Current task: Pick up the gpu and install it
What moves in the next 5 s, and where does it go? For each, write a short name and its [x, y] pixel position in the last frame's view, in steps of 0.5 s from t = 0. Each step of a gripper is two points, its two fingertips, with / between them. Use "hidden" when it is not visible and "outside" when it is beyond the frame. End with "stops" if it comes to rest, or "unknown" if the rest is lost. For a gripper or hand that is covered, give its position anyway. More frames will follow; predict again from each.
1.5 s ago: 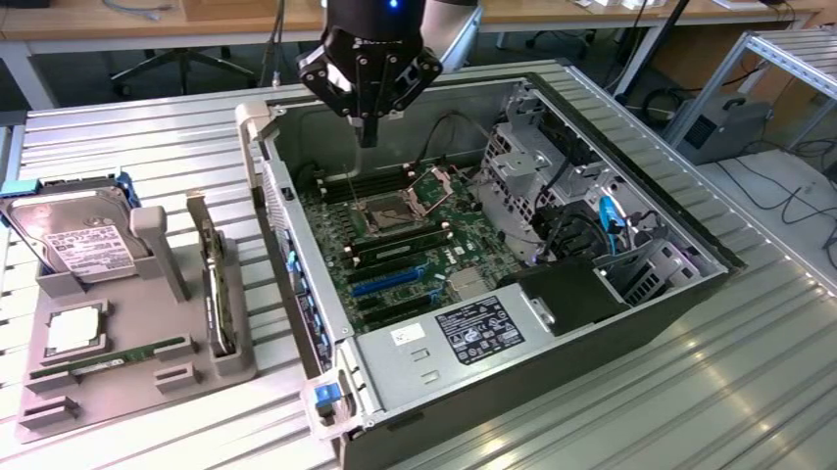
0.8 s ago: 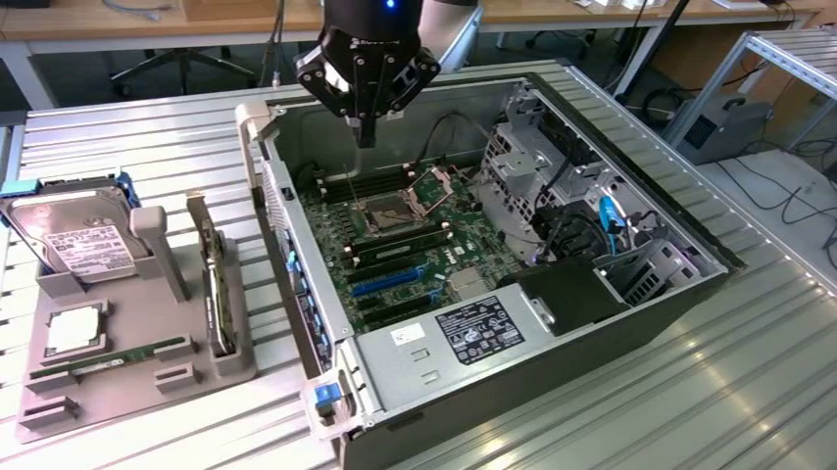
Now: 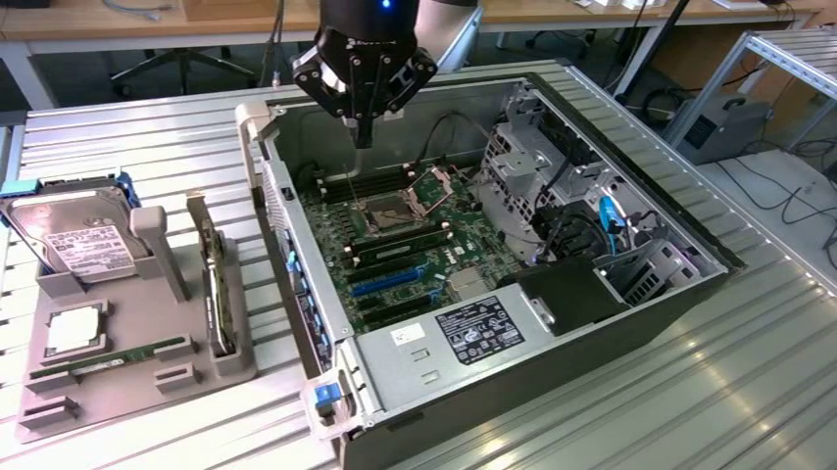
gripper: [439, 139]/[439, 139] [439, 139]/[438, 139] [438, 139]/[437, 139] [437, 139]/[436, 139] [432, 140]/[431, 140] [431, 140]/[430, 140] [428, 140]/[428, 140] stops

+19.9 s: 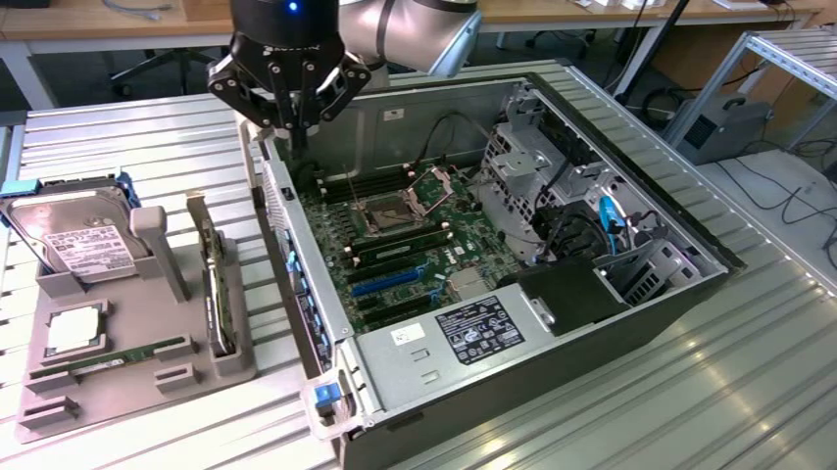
gripper: [382, 144]/[381, 144] [380, 145]/[380, 145] [380, 145]/[379, 145] [379, 145]/[378, 145] [377, 145]/[377, 145] [376, 145]/[376, 145] [375, 145]/[374, 145] [370, 146]/[370, 146] [362, 146]/[361, 146] stops

